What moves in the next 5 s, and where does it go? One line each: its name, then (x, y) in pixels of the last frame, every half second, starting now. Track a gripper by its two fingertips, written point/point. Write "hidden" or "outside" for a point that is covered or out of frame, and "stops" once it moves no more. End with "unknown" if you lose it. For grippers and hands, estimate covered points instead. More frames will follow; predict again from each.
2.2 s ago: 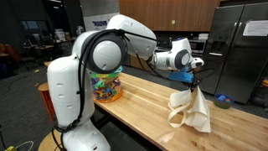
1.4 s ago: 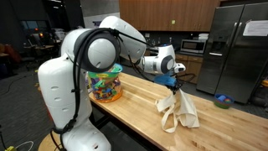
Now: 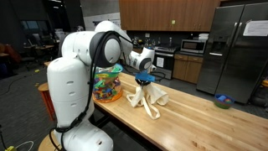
cream canvas tote bag: (148, 97) (150, 98) (151, 99) (155, 103) (163, 111) (177, 120) (185, 128) (182, 121) (173, 112) (162, 104) (152, 95)
gripper: (142, 89)/(142, 89) (140, 90)/(140, 90) (144, 91)/(143, 91) (154, 98)/(153, 97) (165, 107)/(165, 107) (180, 117)/(180, 117) (190, 131)/(189, 130) (188, 128)/(187, 128) (164, 106)/(164, 106) (149, 94)/(149, 94) (145, 89)/(145, 89)

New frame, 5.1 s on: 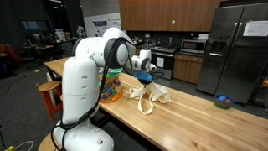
cream canvas tote bag: (151, 94) (153, 92) (169, 97) (189, 108) (191, 119) (177, 116) (162, 112) (154, 103) (152, 96) (158, 89) (177, 94)
gripper: (145, 88)/(145, 88) (147, 86)/(147, 86) (163, 90)/(163, 90) (184, 104)/(184, 103) (192, 122)/(191, 122) (172, 122)/(172, 122) (156, 113)/(155, 113) (147, 101)/(146, 101) (147, 90)/(147, 90) (154, 82)/(153, 82) (173, 81)/(173, 81)

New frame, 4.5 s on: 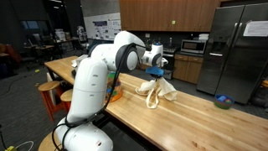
cream canvas tote bag: (158, 89) (179, 94) (200, 102) (212, 114) (198, 130) (165, 123) (152, 111) (151, 99) (154, 94) (157, 90) (180, 95)
gripper: (154, 81)/(154, 81) (175, 82)/(174, 81) (200, 85)/(199, 85) (212, 95)/(211, 94) (189, 116)/(188, 116) (152, 117)/(152, 117) (140, 105)/(140, 105) (143, 93)/(142, 93) (142, 86)/(142, 86) (149, 83)/(149, 83) (172, 86)/(172, 86)

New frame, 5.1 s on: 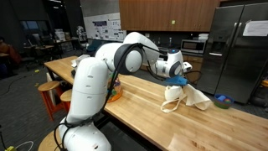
cream canvas tote bag: (186, 97) (192, 86) (198, 76) (203, 66) (197, 64) (188, 69) (175, 83) (166, 96) (153, 98) (141, 100) (139, 106)
gripper: (179, 87)/(179, 87) (198, 84)/(197, 84) (214, 67)/(214, 67) (204, 49)/(203, 49) (195, 42)/(194, 42) (193, 50)/(193, 50) (179, 66)/(178, 66) (163, 85)/(162, 85) (149, 89)/(148, 88) (129, 90)/(128, 90) (130, 100)/(129, 99)

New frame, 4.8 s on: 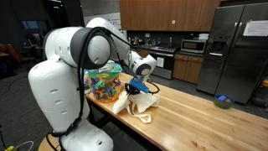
cream canvas tote bag: (137, 102) (143, 111) (150, 120) (175, 128) (205, 134) (193, 117) (180, 100) (161, 93) (141, 87) (140, 94) (143, 103)
gripper: (126, 96)/(126, 96) (137, 106)/(137, 106) (153, 120)/(152, 120) (177, 133)/(177, 132) (202, 133)/(202, 133) (203, 108)/(202, 108) (183, 87)/(182, 87) (159, 78)/(158, 78) (136, 78)/(136, 78) (135, 87)/(135, 87) (143, 99)/(142, 98)

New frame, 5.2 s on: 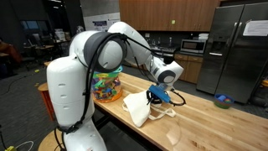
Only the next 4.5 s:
cream canvas tote bag: (144, 107) (157, 117) (172, 120) (180, 114) (181, 102) (173, 94) (160, 89) (148, 87) (147, 90) (149, 95)
gripper: (147, 104)/(147, 104) (161, 116)/(161, 116) (178, 121)/(178, 121) (184, 114)/(184, 114) (183, 97)/(183, 97) (174, 87)/(173, 87) (154, 80)/(154, 80) (143, 79)/(142, 78) (143, 84)/(143, 84) (148, 93)/(147, 92)

